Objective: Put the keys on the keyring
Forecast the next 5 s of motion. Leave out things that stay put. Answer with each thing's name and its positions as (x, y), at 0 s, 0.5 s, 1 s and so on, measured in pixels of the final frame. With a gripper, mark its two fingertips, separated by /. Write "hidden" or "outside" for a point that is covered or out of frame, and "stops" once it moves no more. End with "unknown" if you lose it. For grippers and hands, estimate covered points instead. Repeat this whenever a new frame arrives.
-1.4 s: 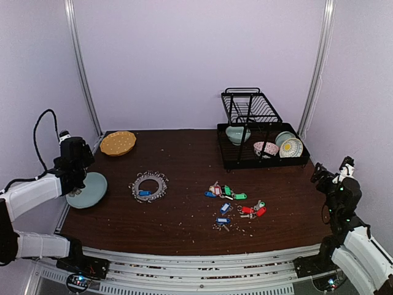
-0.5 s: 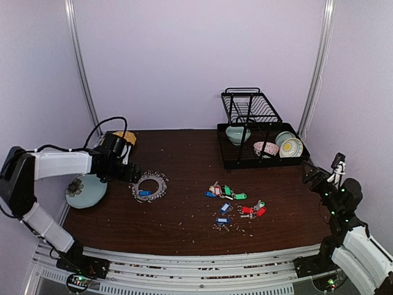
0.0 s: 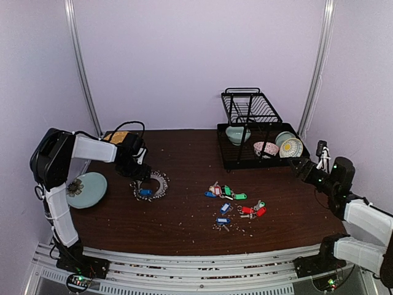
grey metal keyring disc with blue tag: (150, 186) (160, 205) (169, 224) (177, 240) (177, 240) (177, 240) (177, 240) (177, 240) (176, 240) (175, 238) (169, 210)
left gripper: (147, 177)/(139, 181) (151, 178)/(142, 184) (154, 179)/(146, 186) (157, 180)/(149, 188) (156, 178)/(147, 186) (155, 177)/(146, 185) (154, 177)/(145, 185) (153, 177)/(144, 185) (152, 176)/(143, 184) (153, 174)/(144, 182) (151, 161)/(151, 164)
right gripper: (290, 160)/(297, 175) (254, 176)/(261, 188) (217, 192)/(225, 201) (187, 206)/(195, 212) (187, 211)/(197, 214) (186, 215)/(198, 214) (184, 216)/(192, 215) (184, 222)/(189, 222) (185, 223)/(188, 223) (185, 221)/(188, 221) (185, 192)/(186, 194)

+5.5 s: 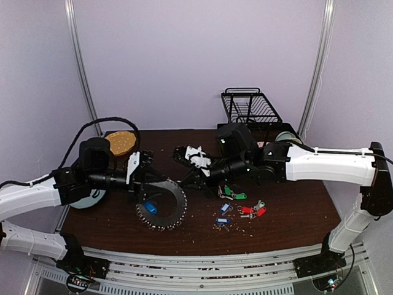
grey metal keyring disc with blue tag: (161, 204) (167, 208) (168, 206) (170, 205) (173, 203) (173, 199) (173, 203) (174, 209) (182, 208) (189, 205) (191, 202)
left gripper: (166, 178)/(163, 193) (173, 181)/(174, 190) (177, 177)/(179, 186) (178, 178)/(179, 184) (178, 178)/(178, 182) (175, 177)/(175, 180) (174, 181)/(174, 183) (174, 186)/(174, 189) (168, 179)/(168, 189) (163, 175)/(165, 194) (167, 172)/(169, 190)
right gripper: (180, 183)/(181, 186) (184, 187)/(184, 189) (183, 183)/(183, 186) (181, 181)/(182, 184) (180, 179)/(180, 182) (182, 171)/(181, 180) (181, 175)/(179, 183) (176, 184)/(177, 187) (184, 187)/(184, 190) (194, 189)/(194, 191) (190, 180)/(190, 183)

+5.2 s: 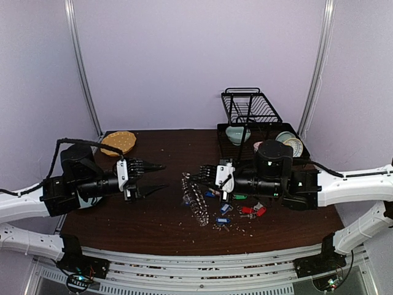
grey metal keyring disc with blue tag: (195, 199) (192, 200) (186, 196) (187, 198) (184, 199) (182, 204) (184, 215) (175, 213) (172, 205) (179, 205) (177, 204)
left gripper: (166, 167)/(169, 185) (175, 164)/(177, 181) (177, 169)/(177, 181) (180, 171)/(179, 181) (177, 173)/(176, 180) (172, 179)/(172, 181) (172, 187)/(172, 189) (175, 189)/(175, 191) (172, 181)/(172, 184) stops
right gripper: (188, 177)/(188, 179) (185, 175)/(185, 177) (182, 173)/(182, 175) (180, 173)/(180, 176) (182, 174)/(181, 180) (189, 177)/(189, 189) (199, 185)/(202, 200) (196, 181)/(196, 194) (177, 173)/(177, 184) (174, 178)/(175, 186) (174, 178)/(175, 185)

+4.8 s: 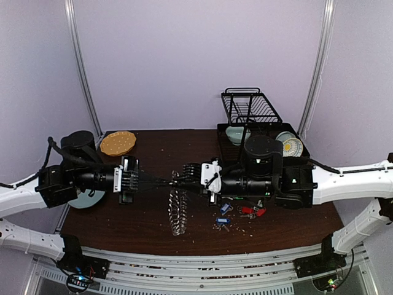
grey metal keyring disc with blue tag: (177, 203) (176, 206) (175, 205) (174, 209) (186, 218) (180, 216) (176, 217) (177, 217) (178, 211) stops
left gripper: (173, 182)/(173, 184) (173, 181)/(173, 183) (174, 181)/(174, 183) (173, 180)/(173, 183) (171, 174)/(170, 187) (170, 173)/(169, 187) (171, 173)/(170, 188) (172, 175)/(171, 188) (170, 178)/(169, 189) (173, 176)/(171, 186) (173, 176)/(172, 183)
right gripper: (174, 179)/(175, 184) (174, 177)/(174, 185) (174, 178)/(175, 184) (173, 179)/(173, 183) (180, 190)/(180, 193) (176, 186)/(176, 189) (173, 188)/(173, 191) (174, 188)/(174, 191) (177, 181)/(177, 184) stops

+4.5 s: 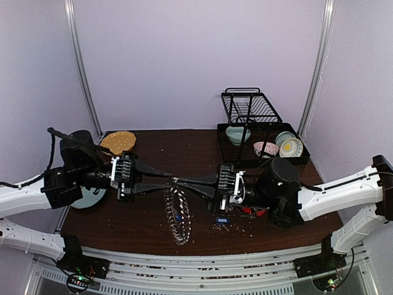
grey metal keyring disc with blue tag: (177, 211) (177, 210) (178, 209) (177, 209) (166, 204) (172, 206) (176, 209) (175, 211) (171, 213) (171, 210) (172, 205)
left gripper: (173, 176)/(171, 186) (173, 176)/(172, 183) (174, 176)/(173, 180) (173, 175)/(173, 178) (173, 176)/(173, 179) (171, 177)/(171, 179) (167, 177)/(166, 188) (166, 176)/(165, 188) (166, 175)/(166, 185) (166, 173)/(166, 182) (166, 170)/(167, 179)
right gripper: (176, 179)/(176, 183) (176, 178)/(176, 182) (176, 177)/(176, 181) (175, 176)/(175, 179) (177, 175)/(178, 181) (173, 177)/(174, 180) (173, 177)/(175, 181) (171, 178)/(172, 182) (168, 179)/(169, 183) (168, 177)/(168, 181) (169, 172)/(169, 177)

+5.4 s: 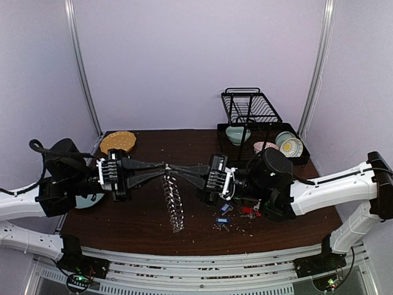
grey metal keyring disc with blue tag: (173, 199) (167, 196) (165, 197) (189, 202) (201, 204) (208, 204) (217, 192) (210, 185) (184, 181) (180, 195) (178, 199)
left gripper: (165, 165)/(165, 172) (166, 162)/(166, 165) (162, 162)/(164, 170) (164, 169)/(167, 193) (162, 161)/(166, 185) (160, 158)/(165, 181) (160, 159)/(165, 182) (159, 158)/(164, 181) (160, 153)/(164, 172) (166, 152)/(169, 164) (170, 153)/(172, 163)
right gripper: (168, 166)/(169, 171) (168, 164)/(168, 167) (167, 165)/(167, 168) (186, 173)/(186, 177) (203, 177)/(204, 183) (213, 177)/(215, 182) (225, 161)/(228, 166) (216, 150)/(217, 155) (183, 143)/(184, 147) (178, 156)/(178, 160) (176, 161)/(176, 165)

